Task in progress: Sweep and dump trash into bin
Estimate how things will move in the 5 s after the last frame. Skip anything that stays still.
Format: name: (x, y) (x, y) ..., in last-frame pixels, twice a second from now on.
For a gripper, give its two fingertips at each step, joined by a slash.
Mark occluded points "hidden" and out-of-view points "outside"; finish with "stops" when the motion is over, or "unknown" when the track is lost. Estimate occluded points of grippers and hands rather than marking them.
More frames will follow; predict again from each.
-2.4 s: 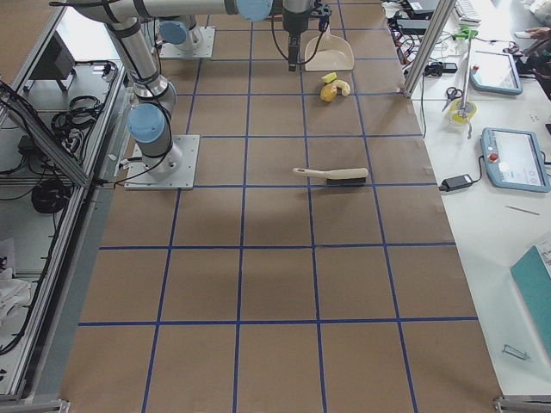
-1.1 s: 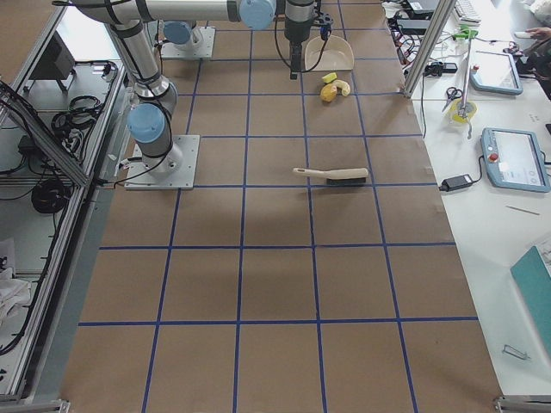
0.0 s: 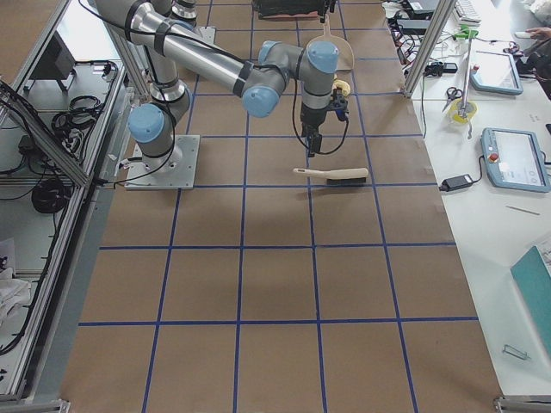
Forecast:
beige hand brush with black bristles: (336, 176) (336, 176) (336, 176) (336, 176) (336, 176) (336, 176) (336, 176) (336, 175) (340, 167) (342, 158) (337, 132)
robot's left gripper: (333, 15)/(324, 23) (340, 19)/(325, 23) (339, 24)/(321, 24) (333, 29)/(315, 27) stops
robot's right gripper: (305, 140)/(311, 159) (307, 156)/(313, 175) (305, 162)/(310, 181) (303, 166)/(308, 184) (301, 168)/(306, 185) (302, 170)/(306, 184) (303, 170)/(306, 183) (303, 173)/(305, 181) (304, 173)/(306, 179) (312, 154)/(313, 160) (311, 119)/(312, 124)

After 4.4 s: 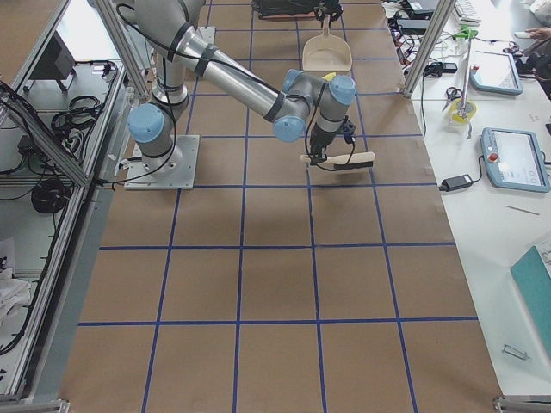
beige hand brush with black bristles: (343, 161) (338, 136) (333, 110) (332, 102) (331, 97) (332, 90) (330, 81) (327, 71) (324, 62) (322, 53) (325, 51)
yellow sponge piece: (329, 77) (329, 77) (329, 77) (329, 77) (329, 77) (329, 73) (330, 67) (330, 60) (329, 53) (328, 46) hidden
orange-yellow potato-like lump: hidden hidden (328, 92) (328, 91) (328, 90) (328, 83) (327, 75) (325, 67) (323, 59) (320, 52) (319, 51)
curved croissant piece: hidden hidden (342, 87) (342, 87) (342, 87) (340, 83) (340, 76) (339, 68) (337, 60) (336, 53) (335, 53)
robot's right gripper: (311, 159)/(312, 164) (312, 123)/(312, 128) (305, 102)/(305, 107) (303, 93)/(303, 97) (304, 92)/(304, 96) (306, 85)/(306, 89) (304, 77)/(304, 81) (301, 65)/(300, 69) (298, 54)/(297, 58) (294, 45)/(293, 49) (300, 44)/(299, 48)

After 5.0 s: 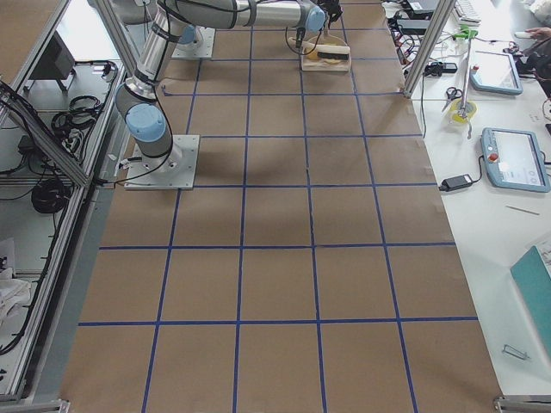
beige hand brush with black bristles: (325, 51) (338, 57) (337, 83) (335, 110) (334, 132) (333, 150) (333, 165) (332, 170) (331, 172) stops
beige dustpan: (326, 51) (327, 48) hidden hidden hidden hidden hidden hidden hidden hidden (322, 6)
robot's left gripper: (328, 29)/(322, 29) (328, 28)/(322, 28) (319, 7)/(313, 6) outside outside outside outside outside outside outside outside
robot's right gripper: (299, 44)/(298, 48) (310, 50)/(309, 54) (313, 68)/(313, 73) (304, 102)/(303, 107) (300, 131)/(300, 136) (300, 152)/(300, 158) (301, 161)/(301, 167) (301, 165)/(301, 171) (301, 167)/(302, 173) (302, 166)/(302, 175) (305, 154)/(307, 173)

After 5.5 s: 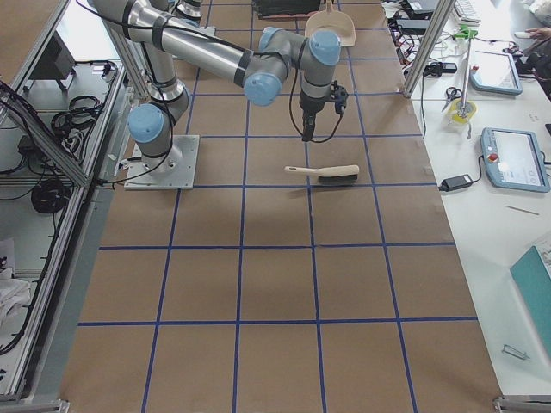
beige dustpan: (330, 26) (330, 44) (329, 47) stops
robot's left gripper: (332, 6)/(326, 6) (332, 23)/(326, 22) (332, 28)/(326, 28) (332, 29)/(325, 29) (330, 30)/(324, 30) (338, 24)/(320, 23) (334, 2)/(315, 4) outside outside outside outside
robot's right gripper: (306, 119)/(305, 139) (291, 82)/(291, 101) (287, 73)/(288, 91) (286, 74)/(287, 92) (288, 67)/(288, 84) (287, 61)/(287, 78) (284, 60)/(284, 78) stops

